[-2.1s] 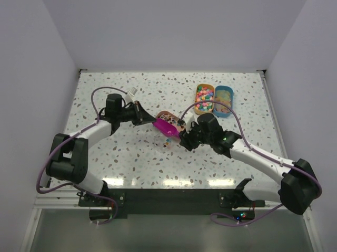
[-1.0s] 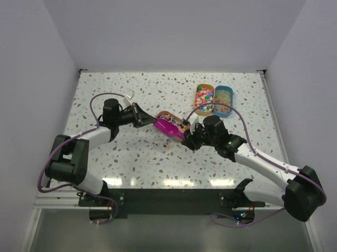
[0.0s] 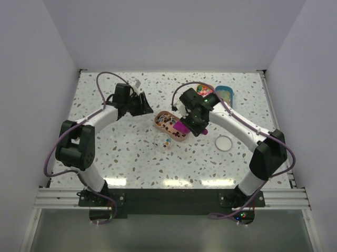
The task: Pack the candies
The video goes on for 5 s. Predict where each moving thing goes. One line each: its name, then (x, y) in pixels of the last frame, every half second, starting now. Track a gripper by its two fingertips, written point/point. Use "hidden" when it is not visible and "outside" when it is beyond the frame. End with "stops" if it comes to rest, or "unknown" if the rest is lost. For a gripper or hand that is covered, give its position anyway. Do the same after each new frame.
magenta scoop: (187, 128) (187, 131) (181, 130) (178, 128) (183, 128) (187, 130) (183, 130) (179, 129) (178, 131) (179, 132) (183, 133)
robot's left gripper: (146, 113)/(153, 111) (154, 116)/(158, 116) (156, 118)/(158, 118) stops
robot's right gripper: (196, 135)/(199, 131) (196, 137)/(199, 133) (190, 135)/(192, 132) (187, 134)/(189, 130) (197, 135)/(199, 131) (201, 136)/(203, 132) (195, 135)/(196, 131) (188, 135)/(190, 131) (188, 139)/(190, 136) (189, 139)/(191, 136) (192, 141)/(195, 138)

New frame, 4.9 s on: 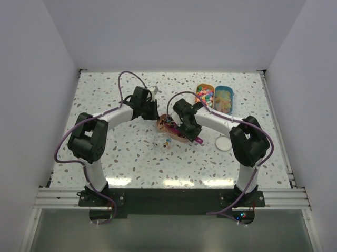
magenta scoop: (183, 133) (185, 133) (181, 124) (179, 131) (181, 142) (178, 145) hidden hidden (178, 139) (179, 138) (180, 138)
small blue candy: hidden hidden hidden hidden hidden hidden (141, 160) (145, 172) (155, 178) (149, 171) (145, 172)
small blue candy: hidden hidden hidden hidden hidden hidden (163, 164) (163, 167) (159, 167) (160, 170) (159, 173)
robot's left gripper: (158, 118)/(159, 118) (155, 115)/(159, 116) (138, 97)/(151, 99) (117, 108)/(136, 108) (113, 109)/(132, 108) stops

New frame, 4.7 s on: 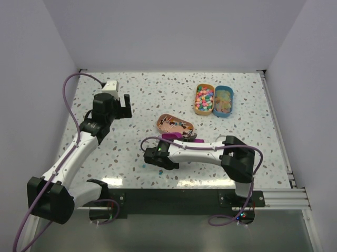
magenta scoop: (179, 138) (182, 138) (188, 128) (182, 127) (181, 128) (181, 128) (179, 128) (176, 127) (174, 126) (178, 126) (188, 128)
small blue candy: (144, 166) (145, 178) (153, 180) stops
small blue candy: (161, 172) (157, 175) stops
robot's left gripper: (111, 107)/(130, 107) (115, 107)/(133, 108) (136, 110)/(151, 117) (149, 117)/(161, 124) (155, 112)/(165, 115) (164, 116)/(168, 116) (167, 118)/(168, 118) (161, 117)/(161, 117) (160, 117)/(160, 116) (157, 120)/(161, 118) (151, 111)/(159, 111)
robot's right gripper: (196, 140)/(195, 135) (205, 139)/(206, 135) (202, 141)/(205, 137) (196, 143)/(198, 140) (194, 143)/(196, 140) (192, 143)/(194, 140) (192, 145)/(194, 141) (188, 141)/(191, 136) (188, 140)/(190, 137) (190, 135)/(193, 131) (199, 136)/(202, 133)

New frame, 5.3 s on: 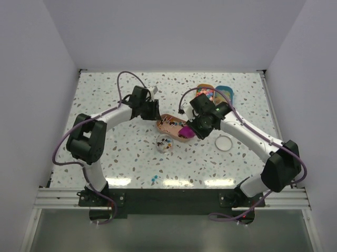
magenta scoop: (191, 131) (187, 129) (184, 128) (188, 130) (187, 131) (180, 131) (175, 130) (174, 130) (173, 129) (173, 127) (174, 125)
pink oval lollipop tray: (174, 128) (174, 128) (175, 129) (174, 129) (173, 128) (173, 129) (173, 130) (172, 128) (172, 127) (170, 126) (168, 124)
robot's left gripper: (155, 119)/(161, 119) (158, 123)/(161, 124) (158, 123)/(160, 123) (156, 122)/(157, 122) (155, 121)/(157, 121) (156, 121)/(157, 122) (157, 122)/(158, 122) (156, 121)/(157, 121) (156, 121)/(156, 121) (154, 120)/(154, 121) (149, 118)/(150, 119)
robot's right gripper: (200, 136)/(202, 133) (197, 134)/(200, 131) (193, 133)/(196, 130) (199, 133)/(202, 129) (199, 138)/(201, 134) (194, 138)/(196, 135) (186, 137)/(188, 134) (183, 139)/(186, 136) (183, 139)/(186, 136) (185, 140)/(188, 137) (186, 139)/(189, 136)

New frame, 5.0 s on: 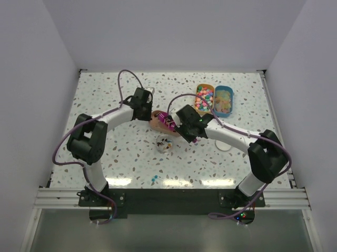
magenta scoop: (174, 125) (178, 125) (184, 142) (182, 145) (179, 144) (181, 134) (186, 120) (179, 127) (178, 128) (180, 130) (177, 128)
robot's left gripper: (148, 118)/(150, 119) (137, 104)/(146, 104) (121, 100)/(139, 100) (114, 104)/(133, 105) (112, 105)/(131, 106) (112, 105)/(131, 106) (128, 109)/(141, 110) (144, 114)/(151, 115) (151, 119)/(153, 119) (152, 120)/(154, 120) (154, 121)/(155, 121)
robot's right gripper: (187, 138)/(189, 135) (195, 138)/(197, 134) (202, 149)/(203, 145) (199, 149)/(200, 144) (197, 147)/(197, 142) (202, 146)/(203, 141) (200, 126)/(202, 121) (193, 134)/(194, 130) (192, 134)/(194, 130) (194, 136)/(196, 132) (190, 135)/(193, 132)

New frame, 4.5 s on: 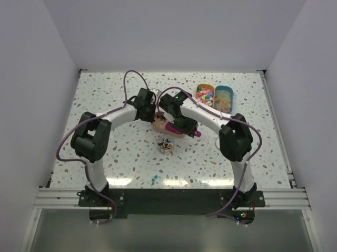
magenta scoop: (181, 130) (176, 127) (178, 130) (178, 130) (175, 129) (175, 130) (177, 128) (179, 125) (181, 131) (181, 140) (179, 141)
robot's left gripper: (152, 120)/(154, 120) (154, 121)/(155, 121) (153, 120)/(154, 120) (157, 122)/(158, 122) (156, 121)/(157, 121) (156, 121)/(157, 121) (155, 120)/(156, 120) (152, 119)/(156, 120) (133, 102)/(146, 102) (120, 105)/(138, 105) (118, 105)/(136, 105)
robot's right gripper: (194, 136)/(196, 132) (190, 135)/(192, 132) (190, 134)/(192, 131) (193, 137)/(194, 133) (188, 137)/(190, 134) (188, 139)/(190, 135) (192, 137)/(194, 134) (194, 133)/(196, 130) (201, 137)/(203, 133) (206, 144)/(207, 140) (206, 141)/(206, 137)

